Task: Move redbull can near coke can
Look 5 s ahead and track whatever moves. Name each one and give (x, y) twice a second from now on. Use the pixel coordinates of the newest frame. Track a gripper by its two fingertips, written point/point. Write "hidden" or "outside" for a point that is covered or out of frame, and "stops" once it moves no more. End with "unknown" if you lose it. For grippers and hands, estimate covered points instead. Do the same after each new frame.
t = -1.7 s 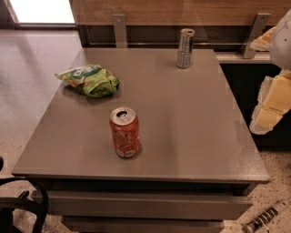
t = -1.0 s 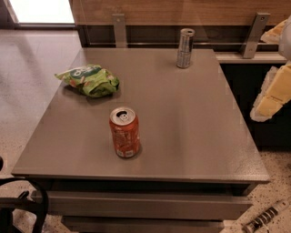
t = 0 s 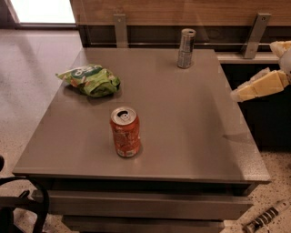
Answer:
robot gripper with yellow fingers: (234, 96)/(271, 46) (224, 79)/(268, 33) (215, 66)/(258, 25) (206, 56)/(244, 20) (195, 48)/(231, 21) (189, 46)/(223, 24) (182, 47)/(214, 28) (178, 48)/(206, 32) (178, 45)/(191, 35) (179, 44)/(188, 36) (178, 43)/(185, 36)

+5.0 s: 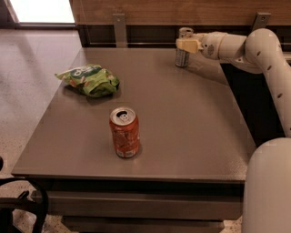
slim silver Red Bull can: (184, 47) (185, 46) (193, 41) (204, 36) (216, 37) (212, 54) (205, 70) (196, 88) (187, 100) (183, 105) (180, 111)
robot gripper with yellow fingers: (178, 43)/(185, 36) (179, 42)/(186, 35) (186, 36)/(194, 29) (198, 31)/(205, 24) (209, 33)/(217, 25) (204, 51)/(213, 41) (198, 67)/(206, 56) (187, 87)/(196, 75) (178, 100)/(188, 86) (174, 106)/(183, 92) (170, 111)/(180, 97)

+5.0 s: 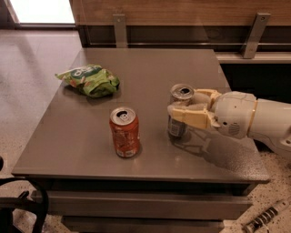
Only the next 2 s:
slim silver Red Bull can: (180, 111) (177, 116) (175, 117) stops
robot gripper with yellow fingers: (170, 111)/(180, 97) (168, 116)/(177, 102) (166, 118)/(176, 104) (164, 118)/(175, 102) (161, 120)/(176, 97)

